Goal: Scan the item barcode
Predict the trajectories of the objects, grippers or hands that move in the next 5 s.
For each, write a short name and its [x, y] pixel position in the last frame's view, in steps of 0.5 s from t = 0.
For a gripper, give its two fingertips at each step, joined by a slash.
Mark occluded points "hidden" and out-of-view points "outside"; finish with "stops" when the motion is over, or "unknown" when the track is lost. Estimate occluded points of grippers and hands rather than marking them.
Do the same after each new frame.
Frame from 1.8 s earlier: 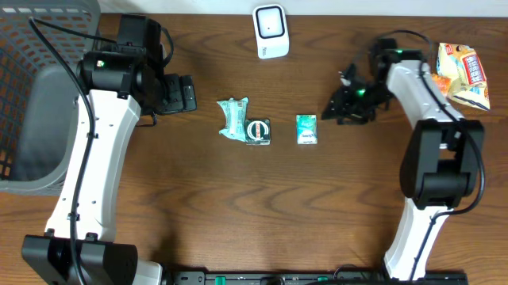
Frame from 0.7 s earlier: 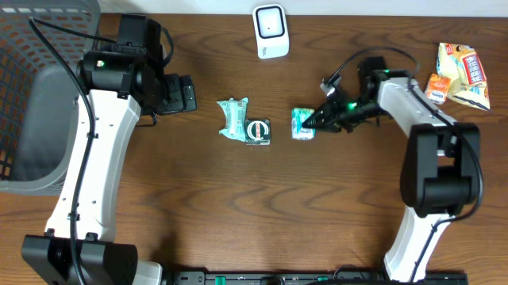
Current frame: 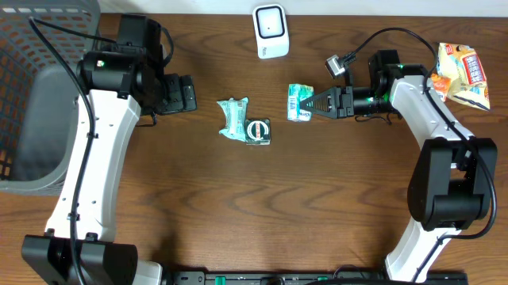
teal tissue pack: [300, 103] [291, 109] [290, 84] [289, 70] hidden hidden hidden hidden [442, 71] stops
robot's right gripper: [301, 105]/[301, 105] [292, 111]/[292, 111] [302, 120]/[302, 120] [289, 24]/[289, 24] [275, 18]/[275, 18] [315, 25]/[315, 25] [439, 67]/[464, 64] [388, 67]/[425, 71] [273, 84]/[299, 83] [234, 111]/[264, 104] [217, 113]/[243, 106]

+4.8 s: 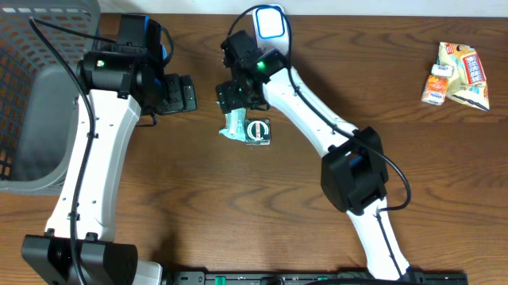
light teal wipes packet: [233, 119] [255, 123] [277, 127] [293, 133] [290, 134] [286, 134] [283, 135] [282, 135] [283, 136] [289, 139] [289, 139]
dark green box with white ring: [258, 131] [271, 140] [284, 148] [294, 156] [290, 156] [285, 157] [266, 153] stops
robot's right gripper: [222, 105]/[249, 99] [233, 119]/[256, 112] [301, 102]/[322, 97] [297, 125]/[323, 119] [307, 141]/[324, 136] [307, 166]/[307, 166] [272, 138]/[281, 136] [279, 128]/[303, 111] [289, 141]/[297, 137] [292, 128]/[316, 118] [283, 135]/[299, 131]

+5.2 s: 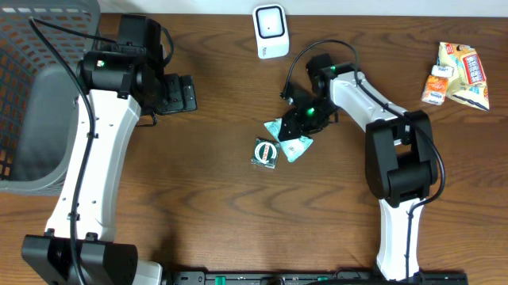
light teal wipes packet: [289, 139] [293, 112] [292, 83] [289, 79] hidden [343, 113] [344, 114] [349, 118] [350, 118] hidden hidden
robot's right gripper: [281, 139]/[292, 136] [287, 127]/[287, 127] [289, 78]/[289, 78] [284, 79]/[284, 79] [317, 90]/[318, 90] [333, 119]/[341, 115] [318, 129]/[338, 121] [352, 99]/[377, 102] [347, 114]/[348, 114] [354, 100]/[354, 100] [327, 119]/[328, 119]

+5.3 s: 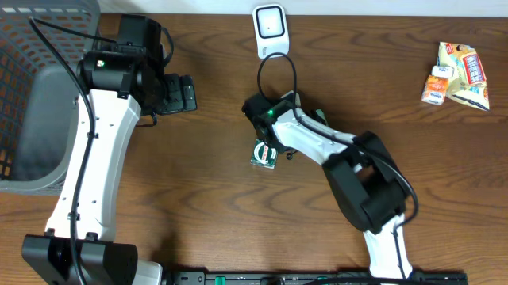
light teal wipes packet: [314, 127] [315, 133] [312, 130] [303, 120] [304, 119] [297, 78] [280, 14] [270, 9] [359, 12] hidden hidden
robot's right gripper: [304, 133]/[323, 123] [313, 111]/[335, 108] [312, 131]/[312, 131] [296, 66]/[297, 66] [299, 122]/[317, 120] [294, 82]/[295, 82] [280, 3]/[281, 3] [273, 19]/[274, 18] [380, 25]/[381, 25] [478, 65]/[505, 74] [397, 52]/[429, 67]

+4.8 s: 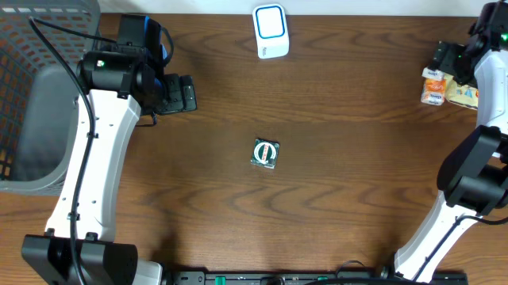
dark green box with white ring: [265, 153] [265, 153] [265, 153] [265, 153] [265, 153] [265, 153] [266, 154] [268, 133] [268, 58] hidden hidden
robot's right gripper: [438, 63]/[476, 78] [333, 76]/[353, 83] [250, 140]/[285, 132] [240, 149]/[274, 143] [248, 160]/[280, 143] [253, 164]/[273, 137] [264, 167]/[274, 148] [263, 154]/[275, 141] [270, 50]/[288, 44] [253, 4]/outside [296, 11]/[315, 10]

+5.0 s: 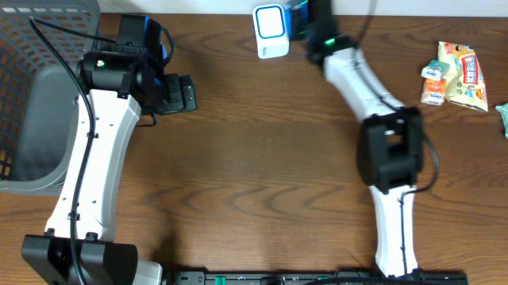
robot's right gripper: [296, 11]/[315, 10] [436, 44]/[457, 51] [436, 54]/[475, 69] [438, 57]/[484, 78] [381, 153]/[427, 164] [380, 179]/[426, 191] [377, 174]/[424, 184] [361, 159]/[406, 150] [348, 167]/[391, 154] [353, 166]/[395, 158] [357, 164]/[399, 159]

